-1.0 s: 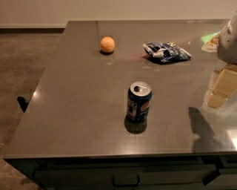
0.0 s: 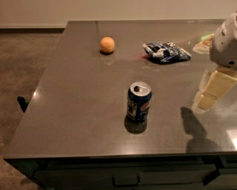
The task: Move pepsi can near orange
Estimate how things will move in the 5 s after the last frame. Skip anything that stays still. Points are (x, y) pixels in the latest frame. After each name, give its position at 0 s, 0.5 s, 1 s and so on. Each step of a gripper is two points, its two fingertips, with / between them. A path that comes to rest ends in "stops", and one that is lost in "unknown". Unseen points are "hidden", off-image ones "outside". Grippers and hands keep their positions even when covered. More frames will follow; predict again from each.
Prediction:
blue pepsi can: (139, 102) (139, 102) (139, 102) (139, 102) (139, 102) (139, 101) (140, 95) (140, 87) (137, 75) (133, 68) (129, 61)
robot gripper: (196, 110)/(194, 50) (174, 115)/(177, 56) (156, 118)/(162, 63) (144, 120)/(153, 67) (137, 116)/(146, 73) (133, 108)/(140, 80) (131, 99)/(138, 77) (132, 90)/(139, 68) (129, 75)/(136, 55) (123, 67)/(132, 49) (118, 59)/(128, 43)

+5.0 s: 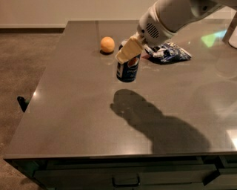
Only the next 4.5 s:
blue pepsi can: (129, 61) (127, 58) (126, 56) (119, 49) (117, 46) (116, 45) (114, 46) (112, 48) (112, 49) (113, 50)
robot gripper: (118, 59)/(128, 43) (116, 57)/(126, 41) (115, 55)/(125, 39) (108, 48)/(118, 33) (107, 44)/(116, 31) (106, 43)/(115, 31) (104, 44)/(114, 32) (102, 45)/(112, 34) (102, 46)/(112, 35) (97, 49)/(115, 32)

